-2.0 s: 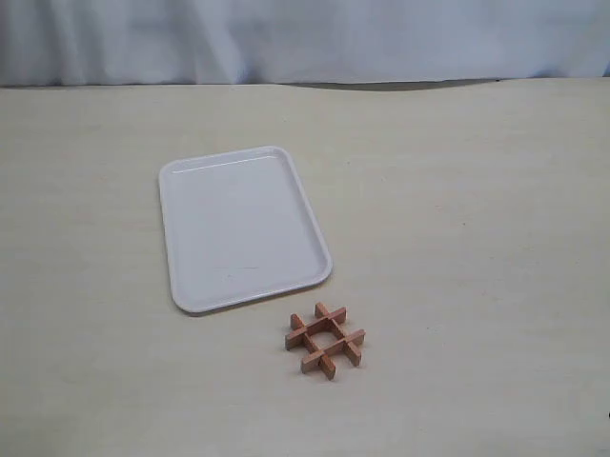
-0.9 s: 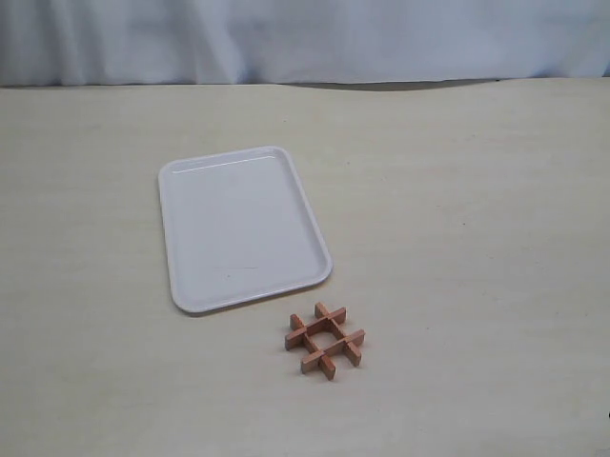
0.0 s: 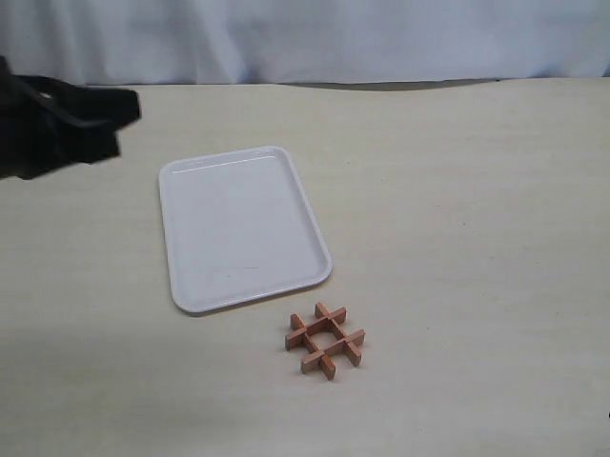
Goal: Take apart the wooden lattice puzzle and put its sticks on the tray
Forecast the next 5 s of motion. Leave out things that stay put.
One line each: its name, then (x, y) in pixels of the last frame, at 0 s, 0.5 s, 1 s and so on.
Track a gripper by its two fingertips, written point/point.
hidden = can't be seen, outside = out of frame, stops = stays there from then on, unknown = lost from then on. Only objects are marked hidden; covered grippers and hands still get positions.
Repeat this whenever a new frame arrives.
notched wooden stick: (333, 350) (333, 350) (333, 350) (333, 350) (333, 350) (333, 350) (333, 349) (337, 346) (346, 320) (295, 184) (220, 193)
robot's left gripper: (127, 99)/(127, 99) (200, 142)/(201, 142) (287, 339)/(287, 339) (298, 371)/(307, 385) (310, 351)/(336, 393) (300, 359)/(323, 400) (307, 362)/(315, 378) (315, 364)/(317, 369) (321, 337)/(323, 343) (281, 204)/(285, 207) (209, 209)/(214, 211)

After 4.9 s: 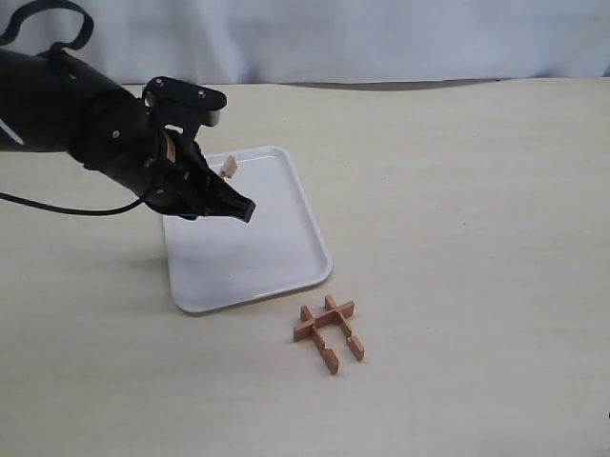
notched wooden stick: (215, 187) (237, 220) hidden hidden (237, 220) hidden (237, 220) stops
notched wooden stick: (324, 321) (324, 321) (324, 321) (324, 321) (324, 321) (332, 289) (265, 227) (204, 193) (201, 212) hidden hidden
notched wooden stick: (319, 340) (319, 340) (319, 340) (318, 338) (317, 337) (321, 325) (323, 321) stops
notched wooden stick: (344, 328) (344, 328) (344, 328) (344, 328) (344, 328) (345, 315) (345, 309) stops
robot's left gripper: (208, 209)/(212, 210) (193, 197)/(240, 213) (241, 247)/(282, 285) (266, 302)/(296, 353) (287, 309)/(306, 339) (302, 320)/(305, 324) (289, 224)/(292, 228) (183, 218)/(187, 219) (176, 210)/(202, 217) (181, 209)/(218, 220) (291, 283)/(329, 310)

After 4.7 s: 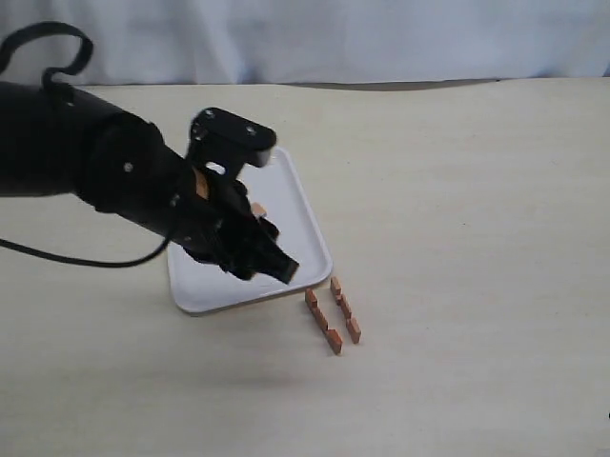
notched wooden stick: (323, 321) (323, 321) (323, 321) (312, 331) (312, 331) (312, 329) (313, 325) stops
robot's left gripper: (236, 240)/(271, 261) (299, 289)/(340, 313) (301, 301)/(341, 321) (299, 304)/(338, 322) (294, 309)/(335, 328) (291, 310)/(338, 331) (301, 315)/(316, 323) (311, 310)/(311, 310) (338, 354)/(339, 354) (317, 320)/(363, 345) (304, 332)/(354, 350)

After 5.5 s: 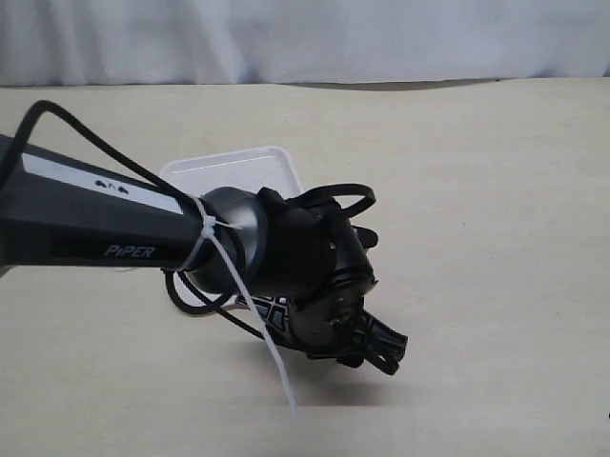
robot's left gripper: (300, 341)/(348, 358) (301, 347)/(329, 361) (281, 296)/(308, 316) (225, 205)/(250, 217) (225, 219)/(248, 230) (263, 249)/(314, 268) (325, 292)/(383, 302) (320, 301)/(375, 311) (338, 300)/(372, 307) (330, 307)/(363, 314) (363, 271)/(366, 273)

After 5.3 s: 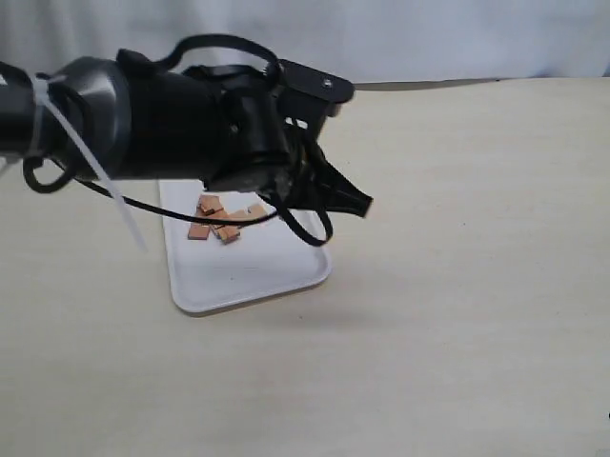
robot's left gripper: (316, 193)/(319, 195) (242, 193)/(276, 205) (160, 192)/(164, 195) outside outside outside outside outside outside outside outside

